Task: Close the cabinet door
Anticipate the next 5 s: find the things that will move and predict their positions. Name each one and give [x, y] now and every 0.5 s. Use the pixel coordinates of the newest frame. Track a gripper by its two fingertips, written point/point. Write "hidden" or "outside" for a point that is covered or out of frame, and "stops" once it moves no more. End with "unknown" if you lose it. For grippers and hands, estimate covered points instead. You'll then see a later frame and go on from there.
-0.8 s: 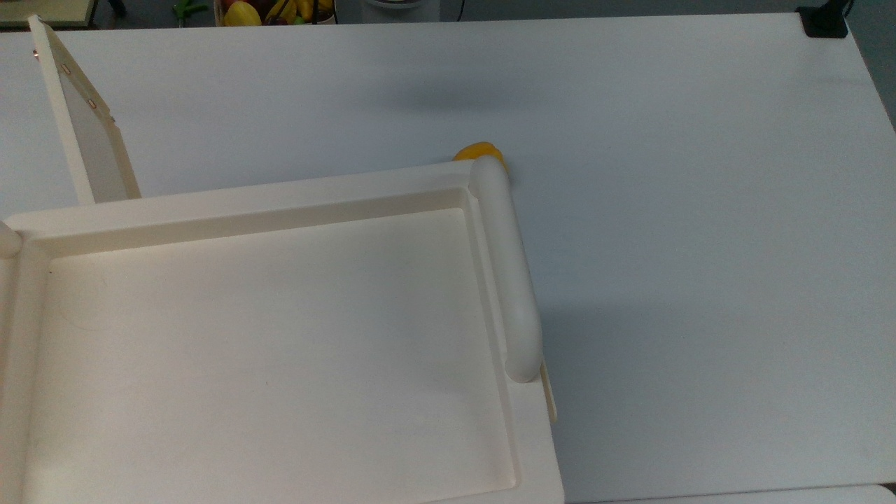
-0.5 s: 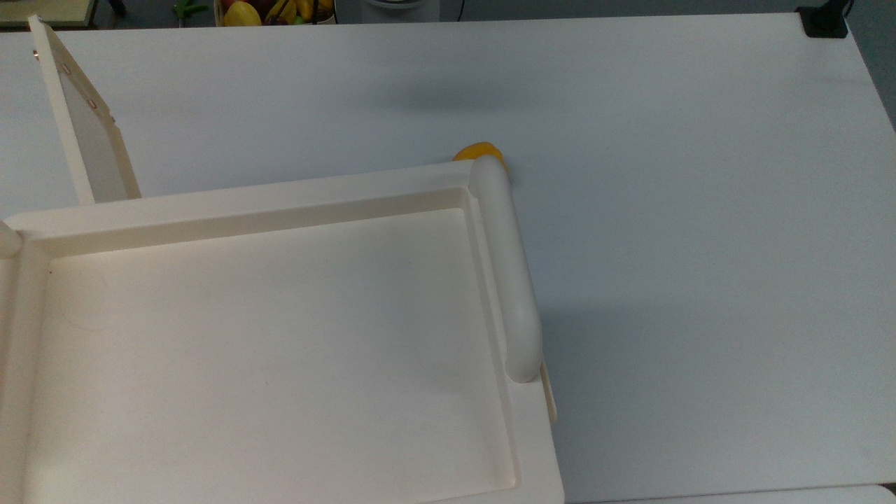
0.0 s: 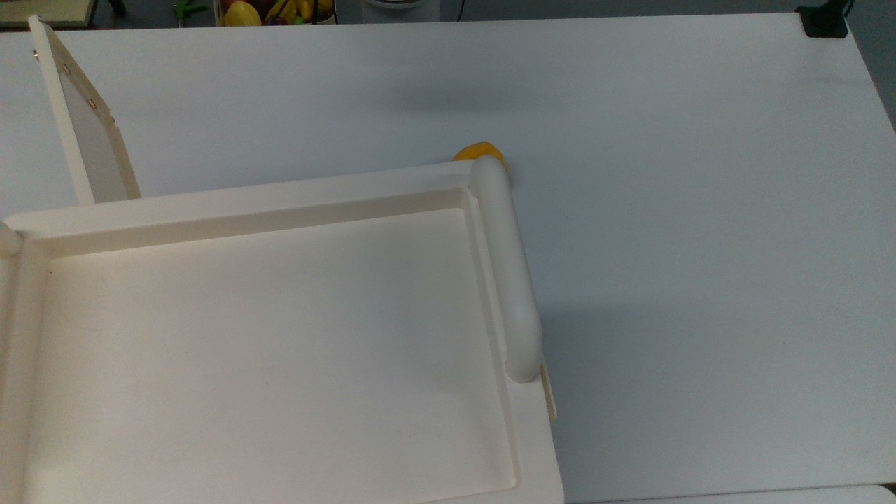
cream cabinet door: [102, 165] [102, 165] [102, 165] [102, 165] [101, 166] [116, 170] [158, 174] [196, 179] [217, 188] [246, 209] [262, 225]
gripper: outside outside outside [70, 64]/[71, 64] [28, 91]/[29, 91] [35, 95]/[36, 95] [119, 106]/[119, 106] [207, 127]/[208, 127] [250, 150]/[250, 150] [270, 194]/[271, 194] [303, 231]/[304, 231]

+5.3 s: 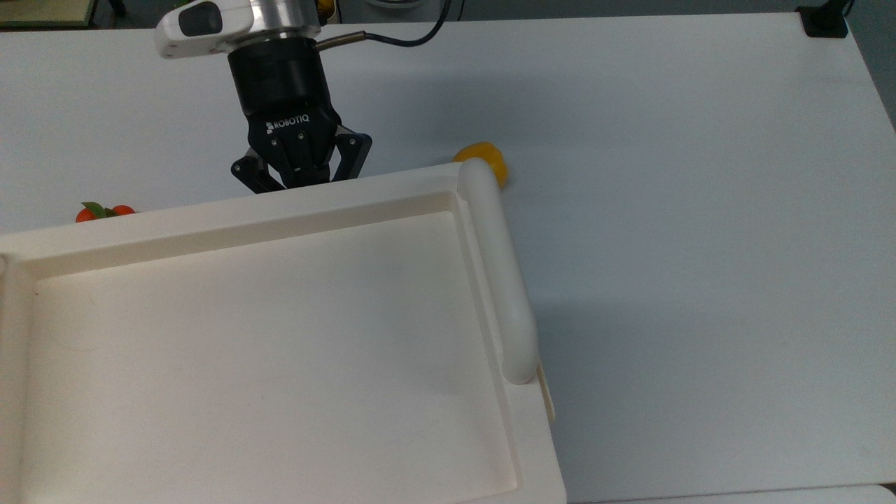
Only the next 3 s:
gripper: [324, 250]/[325, 250] [326, 270]/[327, 270] [330, 248]/[331, 248] [299, 142]/[336, 134] outside outside [353, 26]/[433, 20]

